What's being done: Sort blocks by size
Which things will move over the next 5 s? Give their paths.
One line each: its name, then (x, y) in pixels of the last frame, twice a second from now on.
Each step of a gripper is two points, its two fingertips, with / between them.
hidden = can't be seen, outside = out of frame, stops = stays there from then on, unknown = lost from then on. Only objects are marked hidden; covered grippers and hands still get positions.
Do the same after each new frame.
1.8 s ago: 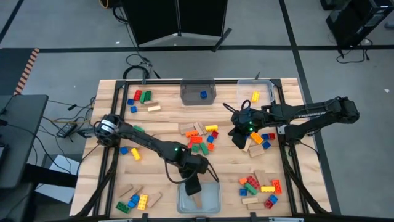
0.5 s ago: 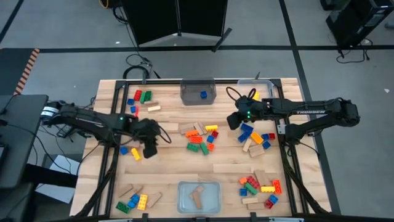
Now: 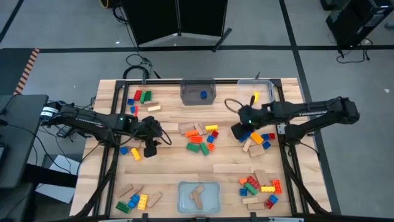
small orange brick: (243, 181) (243, 181) hidden hidden hidden hidden hidden hidden (202, 96) stops
robot's left gripper: (161, 137)/(162, 144) (163, 135)/(164, 144) (167, 132)/(168, 142) (168, 131)/(170, 140) (168, 131)/(170, 140) (169, 131)/(170, 140) (165, 132)/(167, 141) (158, 132)/(159, 141) (156, 131)/(157, 140) (157, 132)/(158, 141) (162, 131)/(163, 140)
robot's right gripper: (235, 132)/(240, 129) (245, 159)/(251, 157) (243, 176)/(249, 174) (238, 178)/(246, 174) (238, 184)/(246, 177) (241, 182)/(245, 178) (236, 139)/(241, 135) (208, 87)/(212, 84) (197, 94)/(204, 90) (205, 90)/(215, 84) (232, 114)/(242, 108)

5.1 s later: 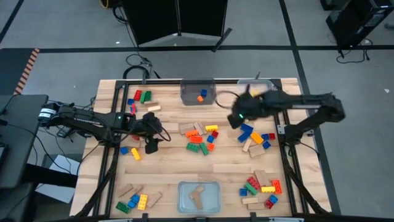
long blue brick: (247, 128) hidden hidden (247, 128) (247, 129) hidden hidden (251, 93) (247, 98) stops
robot's left gripper: (163, 131)/(164, 140) (172, 128)/(173, 138) (173, 128)/(174, 138) (172, 128)/(174, 138) (173, 128)/(174, 137) (177, 126)/(178, 136) (177, 126)/(179, 135) (177, 126)/(178, 135) (177, 126)/(178, 135) (172, 114)/(177, 121) (151, 100)/(158, 106)
robot's right gripper: (237, 117)/(247, 112) (251, 135)/(261, 133) (242, 134)/(250, 129) (241, 128)/(249, 120) (244, 133)/(249, 127) (244, 125)/(248, 122) (251, 89)/(256, 87) (245, 95)/(250, 94) (244, 96)/(252, 94) (244, 97)/(251, 95) (242, 113)/(248, 110)

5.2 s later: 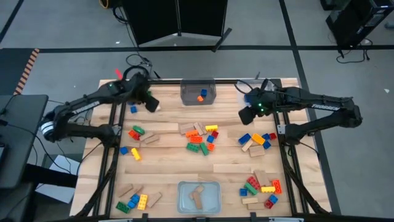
robot's left gripper: (147, 96)/(154, 101) (149, 93)/(154, 100) (153, 98)/(155, 104) (153, 102)/(154, 107) (151, 103)/(152, 105) (150, 99)/(151, 100) (161, 113)/(162, 115) (172, 139)/(174, 140) (184, 157)/(185, 159) (199, 177)/(200, 180) (198, 186)/(200, 190)
robot's right gripper: (241, 113)/(247, 110) (238, 107)/(244, 105) (238, 107)/(244, 105) (238, 106)/(244, 104) (238, 106)/(244, 104) (238, 109)/(244, 106) (241, 116)/(246, 111) (242, 118)/(245, 113) (234, 132)/(234, 127) (237, 138)/(237, 134) (237, 138)/(236, 134)

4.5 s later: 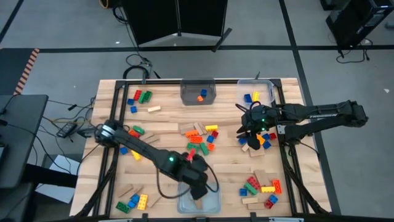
robot's left gripper: (199, 177)/(200, 180) (198, 186)/(200, 190) (198, 187)/(199, 192) (194, 179)/(197, 184) (176, 150)/(178, 154) (154, 115)/(156, 118) (155, 99)/(157, 103) (154, 100)/(157, 106) (154, 107)/(156, 112) stops
robot's right gripper: (237, 138)/(237, 134) (237, 138)/(236, 134) (236, 138)/(236, 134) (236, 138)/(236, 134) (233, 135)/(234, 131) (226, 122)/(227, 118) (225, 121)/(226, 118) (225, 120)/(226, 117) stops

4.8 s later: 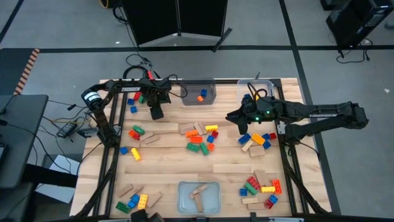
long yellow brick: (211, 128) (211, 128) (211, 128) (211, 128) (211, 128) (211, 128) hidden hidden hidden hidden (241, 77)
robot's left gripper: (155, 107)/(156, 110) (154, 105)/(157, 111) (152, 105)/(155, 112) (153, 100)/(156, 107) (152, 95)/(157, 102) (154, 99)/(157, 107) (150, 103)/(154, 110) (150, 103)/(154, 110) (150, 103)/(154, 110) (152, 100)/(156, 107) (155, 94)/(159, 101)
robot's right gripper: (225, 118)/(227, 115) (225, 118)/(227, 115) (225, 118)/(227, 115) (224, 116)/(226, 113) (221, 110)/(222, 106) (209, 106)/(211, 101) (205, 114)/(208, 106) (207, 129)/(207, 121) (211, 133)/(211, 126) (213, 126)/(214, 122) (225, 94)/(227, 91)

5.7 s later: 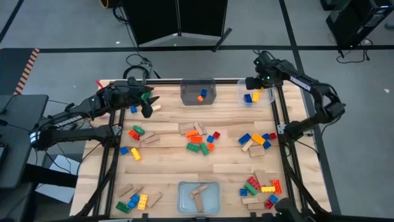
long yellow brick: (260, 88) (262, 92) (265, 97) stops
robot's left gripper: (154, 88)/(159, 96) (154, 97)/(159, 105) (139, 117)/(145, 120) (132, 126)/(139, 126) (135, 131)/(142, 133) (134, 135)/(141, 137) (138, 136)/(145, 137) (140, 132)/(147, 133) (139, 135)/(146, 136) (141, 135)/(144, 136) (152, 129)/(155, 129)
robot's right gripper: (256, 88)/(260, 87) (257, 93)/(262, 92) (256, 89)/(263, 87) (252, 82)/(258, 80) (249, 84)/(255, 82) stops

